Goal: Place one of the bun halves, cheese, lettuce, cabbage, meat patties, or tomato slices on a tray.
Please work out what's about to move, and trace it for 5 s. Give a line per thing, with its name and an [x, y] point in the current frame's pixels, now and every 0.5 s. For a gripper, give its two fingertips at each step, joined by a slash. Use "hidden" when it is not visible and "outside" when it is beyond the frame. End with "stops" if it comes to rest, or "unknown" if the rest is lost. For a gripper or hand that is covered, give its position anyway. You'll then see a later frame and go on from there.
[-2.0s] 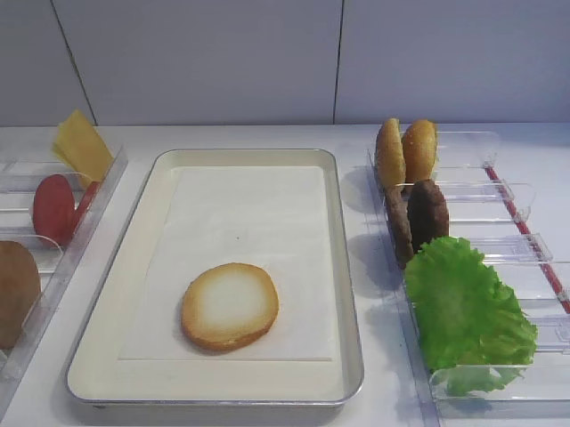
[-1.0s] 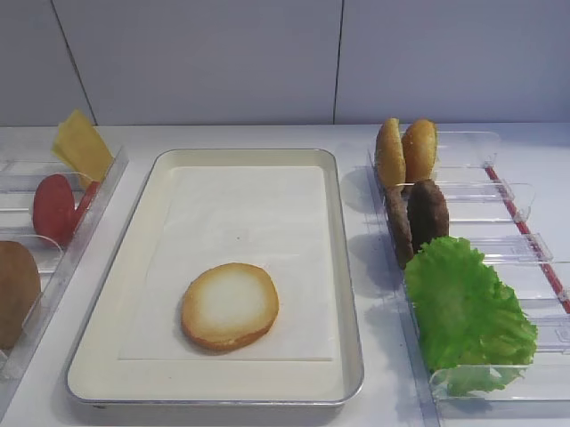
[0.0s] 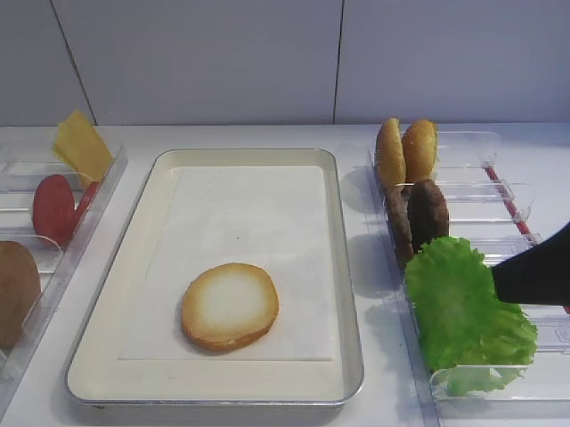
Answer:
green lettuce leaf: [453, 304] [453, 304] [453, 304] [453, 304] [452, 304] [448, 288] [419, 255] [346, 241] [224, 243] [155, 283] [177, 294]
robot's right gripper: [507, 284]/[540, 285] [469, 279]/[500, 282] [466, 281]/[497, 283] [464, 275]/[492, 278] [460, 285]/[484, 288] [467, 286]/[471, 287] [461, 221]/[465, 222] [373, 229]/[378, 229] [224, 225]/[229, 225] [149, 265]/[155, 265] [214, 273]/[218, 272]

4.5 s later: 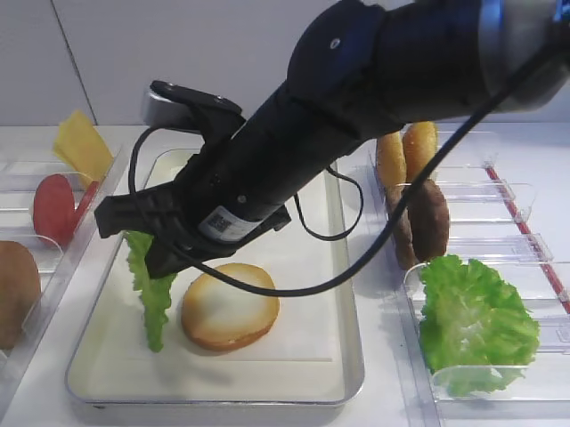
green lettuce leaf: [152, 285] [178, 294] [203, 303] [219, 308] stops
robot's right gripper: [151, 267]/[156, 266] [215, 273]/[220, 272] [234, 278]/[238, 277] [244, 278]/[249, 276] [227, 282]/[279, 261] [228, 257]/[278, 231] [307, 177]/[349, 163] [405, 130]/[448, 123] [531, 175]/outside outside outside

